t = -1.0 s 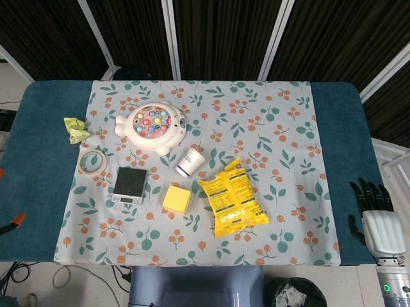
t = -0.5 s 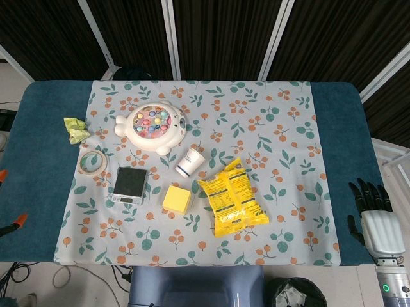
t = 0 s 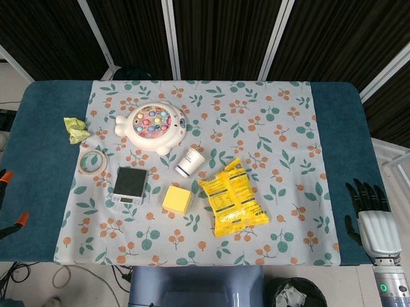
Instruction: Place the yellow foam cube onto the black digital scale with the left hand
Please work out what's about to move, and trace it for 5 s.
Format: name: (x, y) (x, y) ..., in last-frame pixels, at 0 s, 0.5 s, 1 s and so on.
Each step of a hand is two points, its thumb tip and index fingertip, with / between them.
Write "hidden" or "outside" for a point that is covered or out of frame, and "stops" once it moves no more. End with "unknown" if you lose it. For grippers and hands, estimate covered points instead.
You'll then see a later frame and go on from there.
left hand: (27, 214)/(11, 172) (49, 211)/(55, 178) (84, 212)/(99, 188) (88, 218)/(102, 198) (94, 216)/(107, 196) (94, 215)/(108, 197) (97, 216)/(110, 197) (98, 216)/(112, 198) (100, 215)/(113, 198) stops

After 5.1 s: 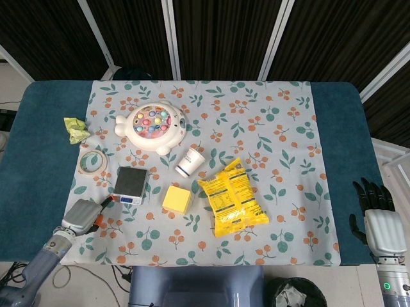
yellow foam cube: (177, 200) (177, 200) (177, 200) (177, 200) (177, 200) (176, 199) (167, 190) (141, 177) (126, 177) stops
left hand: (101, 216)/(115, 198) (102, 216)/(114, 190) (127, 203)/(141, 163) (161, 209)/(184, 171) (167, 215)/(190, 180) (171, 211)/(192, 182) (163, 201)/(180, 175) (138, 189)/(149, 160) (124, 188)/(135, 159) (124, 189)/(135, 161) (121, 191)/(133, 160)

